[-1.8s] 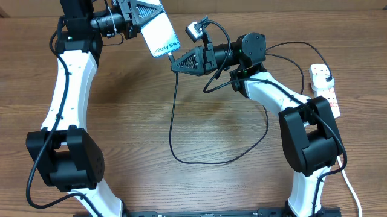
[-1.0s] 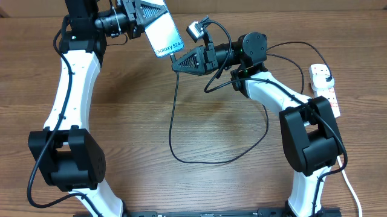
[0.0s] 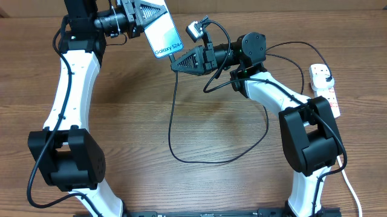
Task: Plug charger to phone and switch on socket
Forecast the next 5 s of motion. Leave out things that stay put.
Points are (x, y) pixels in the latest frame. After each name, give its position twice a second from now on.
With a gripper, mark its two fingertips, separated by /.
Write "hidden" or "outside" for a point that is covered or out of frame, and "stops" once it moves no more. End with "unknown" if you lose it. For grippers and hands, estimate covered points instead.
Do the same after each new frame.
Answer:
Galaxy smartphone: (159, 27) (159, 27) (157, 27) (153, 28) (149, 29) (152, 31) (156, 33) (167, 46) (185, 64) (191, 80) (193, 85)
black charger cable: (246, 99) (246, 99) (245, 99) (244, 99) (243, 99) (243, 100) (244, 101) (245, 105) (247, 109) (249, 113) (250, 114)
robot's left gripper: (165, 11)/(165, 11) (164, 11)/(164, 11) (164, 11)/(164, 10) (156, 13)/(156, 12) (154, 14)/(154, 13) (154, 14)/(154, 14) (155, 14)/(155, 14) (174, 37)/(175, 37) (189, 55)/(190, 55) (197, 75)/(198, 75) (200, 79)/(200, 79)
robot's right gripper: (173, 65)/(173, 65) (173, 65)/(173, 65) (173, 65)/(173, 65) (173, 55)/(171, 62) (175, 53)/(173, 60) (190, 46)/(193, 64) (215, 71)/(227, 90) (238, 58)/(256, 74) (243, 55)/(263, 70) stops

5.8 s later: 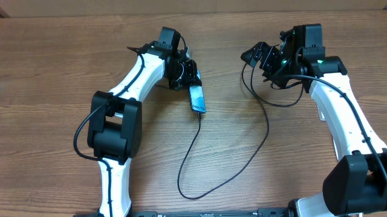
Galaxy smartphone: (196, 91) (197, 95) (197, 98) (195, 100) (193, 104) (193, 104) (193, 104) (194, 104) (195, 104) (202, 104) (204, 104)
robot's left gripper: (199, 84)/(200, 84) (199, 88)/(200, 88) (200, 92)/(200, 92) (198, 93)/(198, 92) (196, 96)/(196, 96) (195, 97)/(197, 96) (195, 97)/(197, 96) (193, 98)/(199, 96) (193, 98)/(200, 96) (192, 99)/(202, 95) (186, 100)/(209, 93)

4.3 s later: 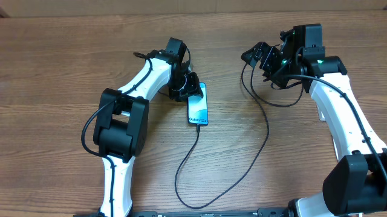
robot's left gripper: (192, 99)/(202, 95) (190, 100)/(206, 94) (177, 100)/(201, 94) (149, 75)/(179, 73) (124, 65)/(159, 63) stops
robot's right gripper: (244, 57)/(264, 72) (244, 58)/(264, 72) (244, 58)/(264, 73) (245, 58)/(265, 73) (245, 59)/(265, 73) (245, 59)/(265, 73) (245, 59)/(266, 74) (289, 51)/(303, 71) (350, 52)/(362, 75) (351, 59)/(367, 80) (335, 65)/(352, 84)

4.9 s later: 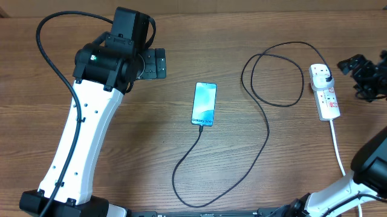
robot's right gripper: (339, 65)/(356, 84) (326, 66)/(344, 82) (321, 71)/(338, 86) (315, 73)/(332, 87) (315, 74)/(333, 88) (315, 75)/(333, 88) (314, 75)/(332, 89) stops

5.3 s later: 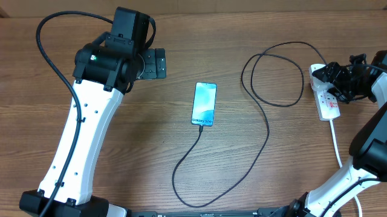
robot's left gripper: (121, 65)/(157, 64) (121, 65)/(157, 64) (121, 66)/(157, 64) (121, 66)/(157, 64) (121, 66)/(157, 64) (121, 66)/(157, 64) (121, 66)/(157, 64) (120, 66)/(156, 65) (112, 61)/(150, 57) (99, 67)/(135, 64) (95, 93)/(132, 96)
robot's right gripper: (315, 75)/(330, 90) (326, 74)/(345, 90) (341, 67)/(367, 85) (351, 66)/(382, 86) stops

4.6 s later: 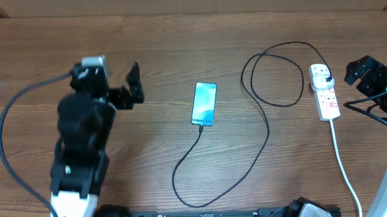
robot's left gripper: (98, 67)/(135, 66) (93, 100)/(130, 102) (90, 116)/(124, 114) (91, 126)/(123, 121) (94, 130)/(126, 126) stops
robot's right gripper: (350, 66)/(382, 86) (350, 66)/(382, 86) (350, 66)/(382, 86) (350, 67)/(382, 86) (350, 66)/(382, 86) (350, 66)/(382, 86) (350, 66)/(382, 86) (350, 66)/(382, 86) (350, 66)/(382, 86) (344, 50)/(377, 65) (295, 55)/(330, 54)

